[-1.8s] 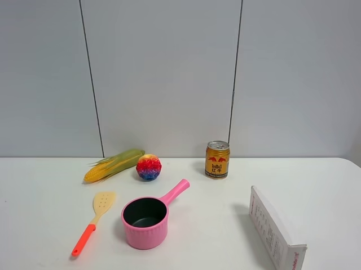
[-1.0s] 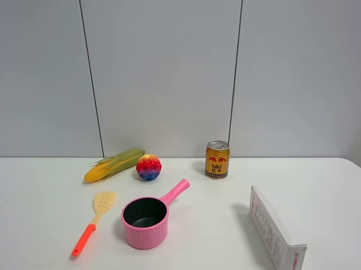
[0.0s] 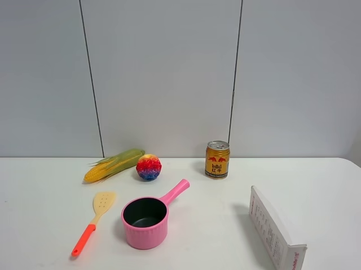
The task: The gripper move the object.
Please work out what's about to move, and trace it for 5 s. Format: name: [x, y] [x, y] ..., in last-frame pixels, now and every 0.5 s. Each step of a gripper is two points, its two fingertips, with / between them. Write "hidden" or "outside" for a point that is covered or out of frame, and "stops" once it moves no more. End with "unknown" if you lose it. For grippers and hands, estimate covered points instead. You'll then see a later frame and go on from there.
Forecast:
black robot gripper: outside outside outside [108, 36]/[58, 48] [181, 89]/[136, 84] [203, 117]/[164, 110] [212, 138]/[180, 133] [225, 150]/[194, 145] [239, 161]/[208, 156] [236, 161]/[205, 156] [227, 160]/[197, 155]

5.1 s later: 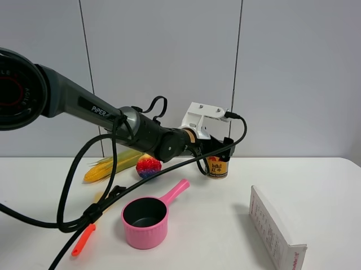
gold Red Bull can: [217, 160] [217, 160] [217, 160] [217, 160] [217, 157] [214, 144] [211, 124] [179, 103] [100, 129] [60, 170] [53, 199]
black robot gripper: [226, 160]/[196, 155] [228, 164]/[198, 159] [231, 168]/[201, 163] [234, 172]/[205, 167] [232, 167]/[206, 162] [229, 148]/[203, 144] [225, 123]/[197, 121] [196, 98]/[163, 100] [120, 121]/[88, 124] [81, 163]/[50, 162] [74, 195]/[43, 188]

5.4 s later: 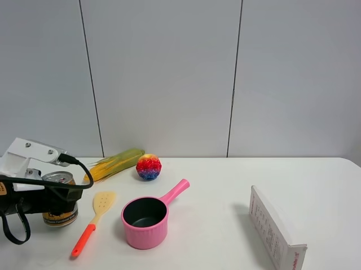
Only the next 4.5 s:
black robot gripper: [81, 195]/[51, 186] [87, 189]/[52, 182] [80, 167]/[49, 170] outside outside outside outside outside outside outside

